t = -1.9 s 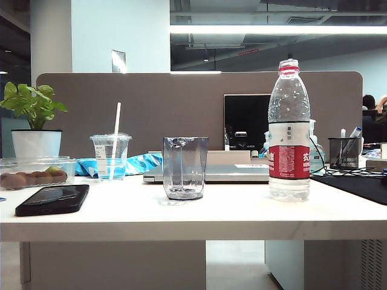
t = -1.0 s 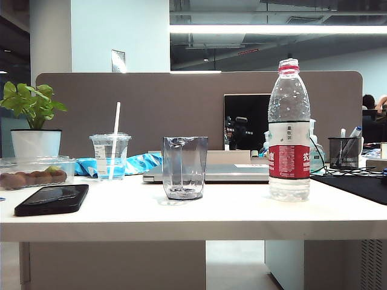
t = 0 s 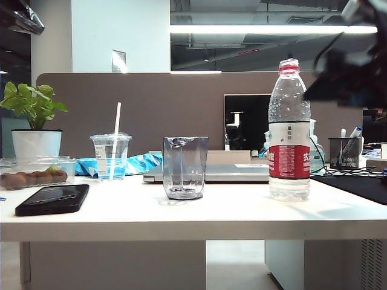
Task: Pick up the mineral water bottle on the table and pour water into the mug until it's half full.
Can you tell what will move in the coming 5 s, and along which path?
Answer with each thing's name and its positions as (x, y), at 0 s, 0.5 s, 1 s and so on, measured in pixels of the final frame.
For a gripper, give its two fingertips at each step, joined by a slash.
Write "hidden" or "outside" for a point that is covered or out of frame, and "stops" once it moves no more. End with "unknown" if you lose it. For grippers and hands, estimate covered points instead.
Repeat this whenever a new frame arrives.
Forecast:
clear water bottle with red and white label: (289, 132) (289, 132) (289, 132) (288, 131) (268, 116) (248, 109) (248, 114) (255, 121) (259, 123) (261, 122) (258, 116)
robot's left gripper: (39, 30)/(39, 30) (36, 30)/(36, 30) (36, 30)/(36, 30) (34, 32)/(34, 32) (34, 32)/(34, 32) (34, 31)/(34, 31) (34, 31)/(34, 31) (34, 31)/(34, 31) (29, 37)/(29, 37) (25, 43)/(25, 43) (24, 45)/(24, 45)
robot's right gripper: (304, 97)/(341, 101) (277, 136)/(317, 138) (263, 144)/(298, 145) (268, 146)/(292, 142) (261, 138)/(280, 129) (236, 127)/(248, 110) (247, 136)/(253, 116) (258, 139)/(259, 117) (266, 141)/(261, 118) (271, 139)/(263, 116) (267, 132)/(259, 109)

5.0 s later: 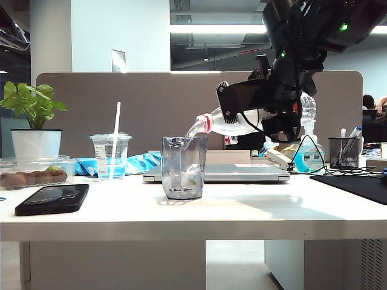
clear water bottle with red and white label: (258, 116) (258, 112) (249, 123) (260, 125) (260, 133) stops
robot's left gripper: (24, 45)/(24, 45) (24, 45)/(24, 45) (24, 45)/(24, 45) (24, 45)/(24, 45) (23, 45)/(23, 45) (17, 36)/(17, 36) outside stops
robot's right gripper: (267, 132)/(259, 109) (267, 126)/(260, 104) (254, 141)/(256, 119) (240, 146)/(261, 138) (242, 146)/(265, 146) (237, 145)/(274, 146) (267, 121)/(310, 123) (327, 93)/(329, 93) (335, 94)/(337, 94) outside outside

